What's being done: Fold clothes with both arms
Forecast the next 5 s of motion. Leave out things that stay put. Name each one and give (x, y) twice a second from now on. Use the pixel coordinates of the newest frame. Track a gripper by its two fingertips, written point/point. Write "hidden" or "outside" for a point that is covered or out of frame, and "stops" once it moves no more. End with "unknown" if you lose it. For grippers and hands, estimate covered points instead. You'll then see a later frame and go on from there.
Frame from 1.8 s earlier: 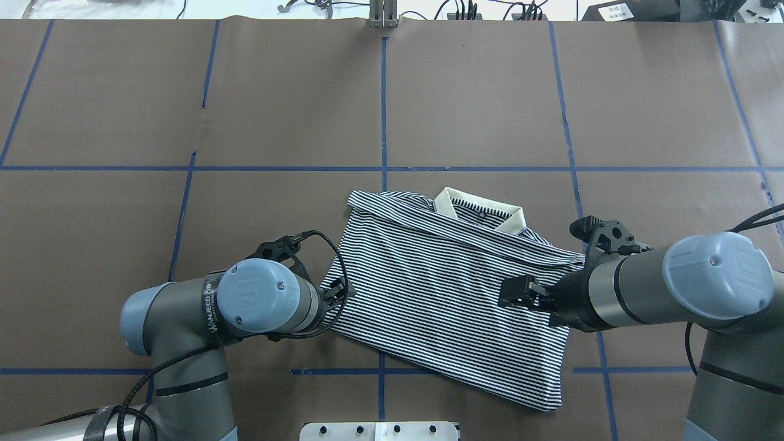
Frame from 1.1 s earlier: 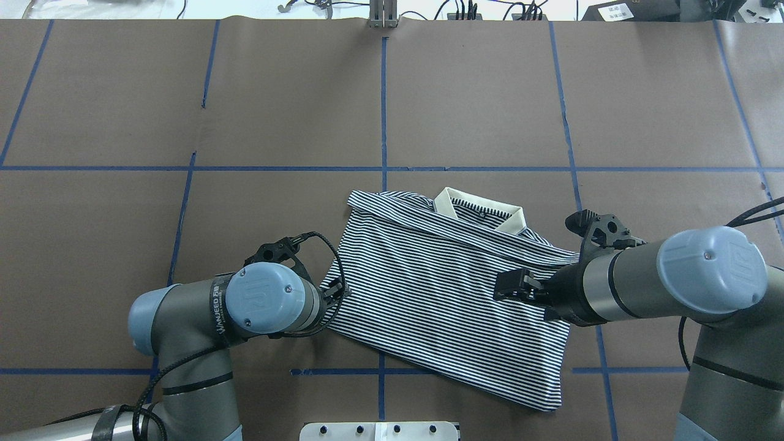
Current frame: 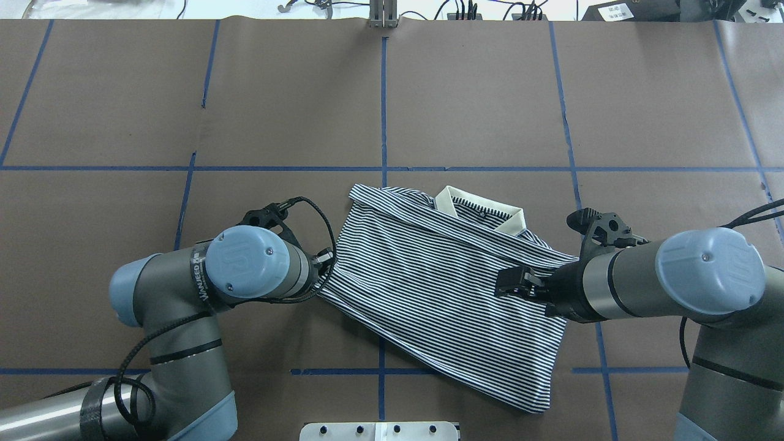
striped shirt with white collar: (448, 290) (425, 276) (404, 257) (389, 229) (381, 214) stops
robot's left gripper: (313, 280)/(314, 279) (292, 235)/(293, 234) (299, 166)/(300, 166) (312, 114)/(313, 114) (311, 99)/(326, 97) (297, 91)/(337, 90) (277, 111)/(320, 110) (239, 137)/(289, 136) (220, 156)/(273, 155) stops
robot's right gripper: (498, 291)/(543, 309) (499, 288)/(544, 307) (499, 285)/(544, 304) (498, 284)/(543, 303) (495, 280)/(541, 299) (492, 267)/(536, 286) (465, 257)/(515, 268) (424, 255)/(472, 253) (426, 268)/(471, 259) (430, 279)/(474, 268) (435, 281)/(478, 269)

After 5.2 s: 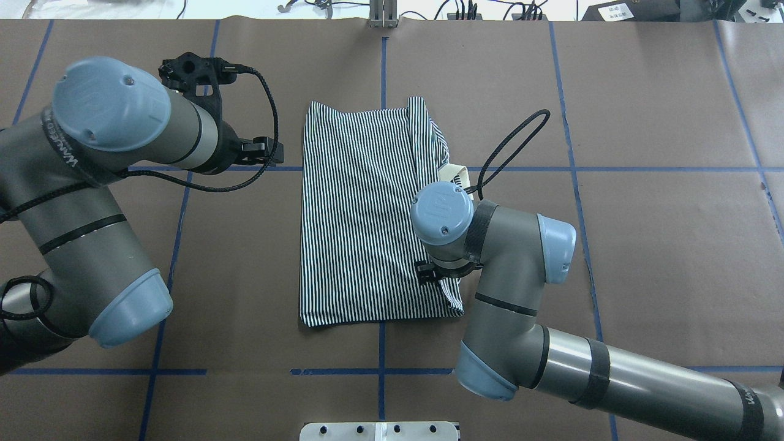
robot's left gripper: (219, 161)/(272, 160) (226, 168)/(279, 166) (234, 174)/(286, 172) (234, 175)/(286, 172) (234, 175)/(286, 173) (234, 175)/(285, 173) (234, 175)/(285, 173) (234, 175)/(285, 173) (234, 175)/(285, 173) (233, 175)/(285, 173) (229, 169)/(281, 168)
robot's right gripper: (439, 280)/(482, 268) (456, 277)/(500, 264) (472, 275)/(516, 262) (455, 260)/(499, 246) (437, 245)/(480, 231) (439, 245)/(481, 231) (445, 242)/(488, 228) (450, 237)/(493, 224) (471, 222)/(514, 208) (486, 201)/(528, 185) (436, 173)/(478, 158)

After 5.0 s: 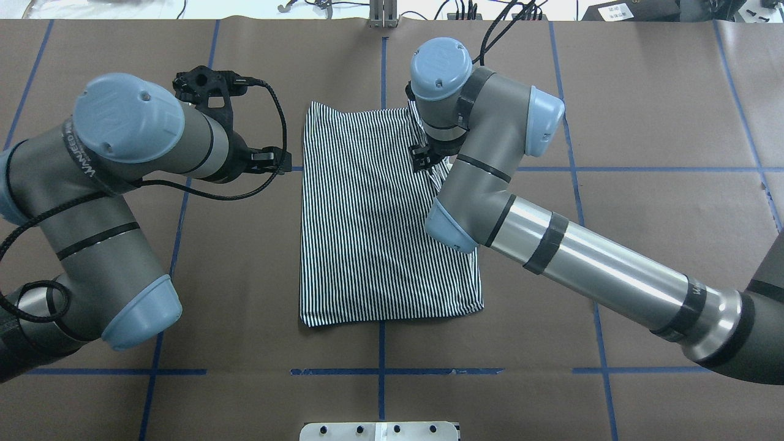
robot's left gripper: (228, 170)/(280, 169) (203, 171)/(256, 174) (197, 171)/(250, 174) (198, 171)/(251, 174) (202, 175)/(255, 176) (208, 184)/(260, 183) (228, 224)/(279, 209) (262, 300)/(308, 274) (276, 313)/(315, 285) (284, 317)/(323, 290) (289, 324)/(324, 299)
robot's right gripper: (433, 172)/(475, 156) (417, 168)/(457, 153) (422, 178)/(461, 163) (433, 176)/(472, 160) (489, 142)/(528, 124) (501, 125)/(541, 108) (481, 141)/(526, 130) (478, 175)/(527, 172) (472, 185)/(522, 186) stops

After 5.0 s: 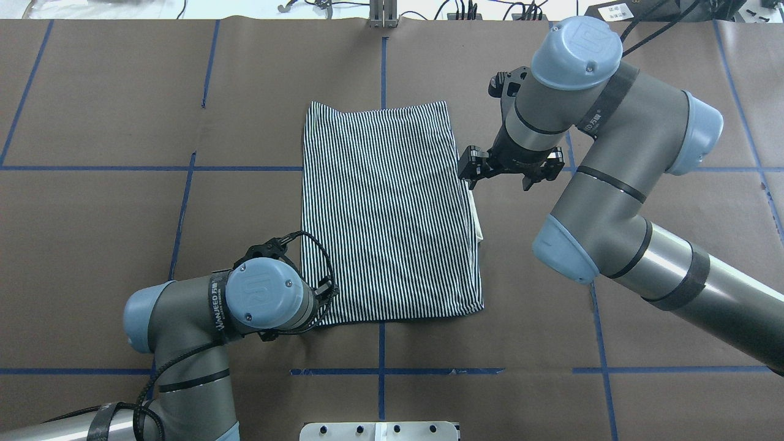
robot's left gripper: (289, 324)/(324, 300) (310, 317)/(315, 314) (311, 322)/(312, 322) (304, 321)/(305, 321) (304, 317)/(305, 317) (303, 306)/(304, 306) stops
robot's right gripper: (471, 186)/(521, 186) (471, 186)/(521, 186) (471, 186)/(521, 186) (459, 197)/(509, 202) (421, 243)/(468, 261) (410, 269)/(450, 298) (417, 288)/(452, 320) (417, 292)/(451, 324) (419, 294)/(450, 323) (426, 296)/(446, 314) (428, 295)/(435, 302)

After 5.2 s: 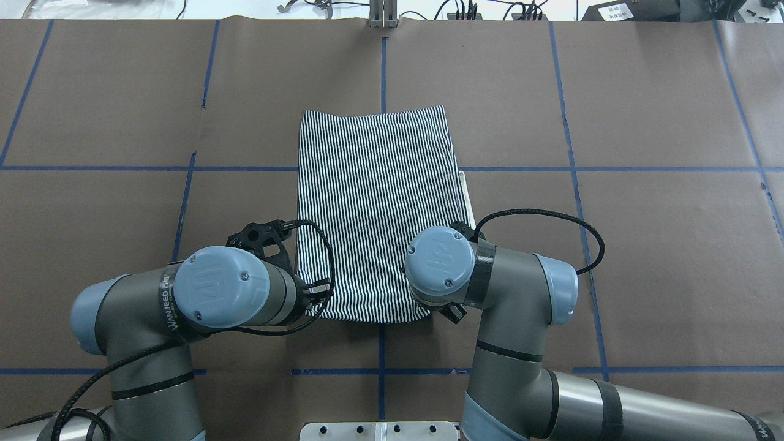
striped shirt with white collar: (382, 218) (382, 219) (377, 242) (372, 256) (373, 245) (374, 230) (374, 214) (374, 197) (374, 187) stops
robot's left gripper: (307, 303)/(308, 303) (309, 310)/(310, 310) (315, 356)/(316, 356) (308, 351)/(309, 351) (299, 310)/(300, 309) (303, 292)/(304, 292) (299, 219)/(300, 219) (265, 146)/(275, 142) (242, 139)/(281, 125) (226, 125)/(267, 111) (208, 123)/(250, 108)
robot's right gripper: (429, 296)/(432, 299) (427, 300)/(430, 302) (419, 336)/(422, 339) (421, 336)/(424, 338) (423, 296)/(426, 298) (416, 275)/(419, 277) (409, 207)/(412, 209) (403, 129)/(413, 136) (404, 102)/(440, 123) (405, 112)/(445, 124) (396, 144)/(438, 145)

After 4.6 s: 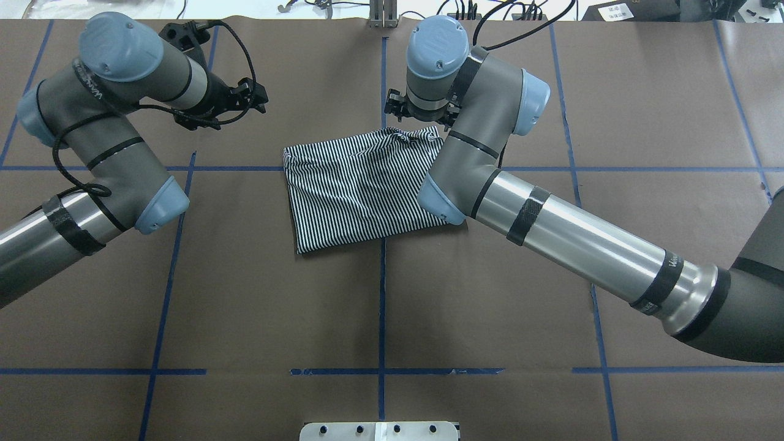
robot's left gripper: (220, 124)/(262, 109) (207, 123)/(250, 109) (206, 124)/(249, 110) (205, 125)/(247, 111) (185, 114)/(229, 102) (71, 73)/(125, 75) outside outside outside outside outside
robot's right gripper: (402, 120)/(443, 128) (398, 149)/(440, 147) (420, 142)/(461, 134) (449, 95)/(491, 88) (492, 56)/(536, 49) (628, 48)/(676, 36) (780, 87)/outside outside outside outside outside

